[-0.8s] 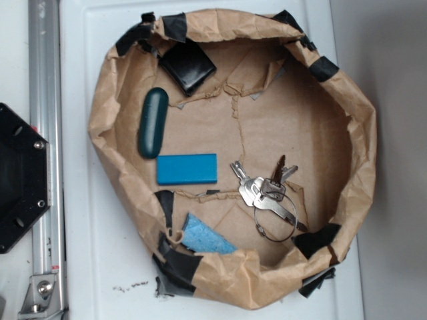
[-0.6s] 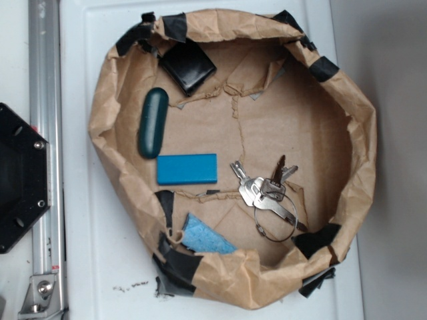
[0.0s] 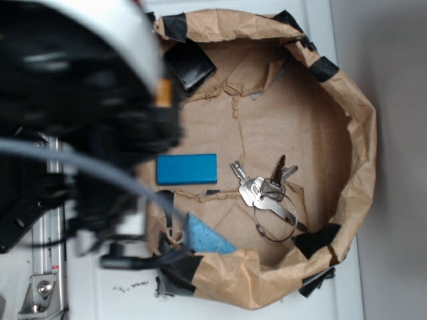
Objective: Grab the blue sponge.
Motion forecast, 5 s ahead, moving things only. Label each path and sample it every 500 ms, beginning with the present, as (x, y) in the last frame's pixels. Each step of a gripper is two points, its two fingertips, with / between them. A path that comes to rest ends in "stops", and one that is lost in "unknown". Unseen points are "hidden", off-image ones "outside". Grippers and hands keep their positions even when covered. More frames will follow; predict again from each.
black robot gripper: (110, 155)/(163, 159) (173, 153)/(228, 159) (180, 169)/(231, 180) (186, 185)/(235, 201) (192, 198)/(239, 217) (196, 205)/(241, 227) (200, 212)/(244, 236) (198, 225)/(240, 250) (199, 229)/(239, 252) (200, 226)/(242, 248) (199, 232)/(239, 253)

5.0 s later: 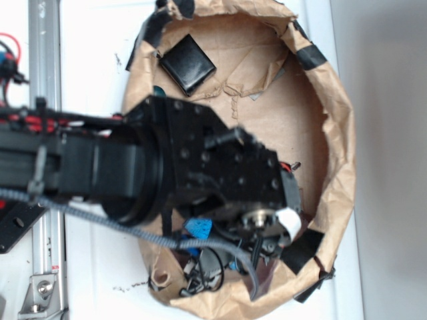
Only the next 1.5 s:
blue sponge: (212, 243) (212, 243) (210, 232) (199, 199)
black robot gripper: (199, 232)/(239, 253) (203, 235)/(234, 251) (206, 228)/(231, 241) (197, 196)/(221, 207)

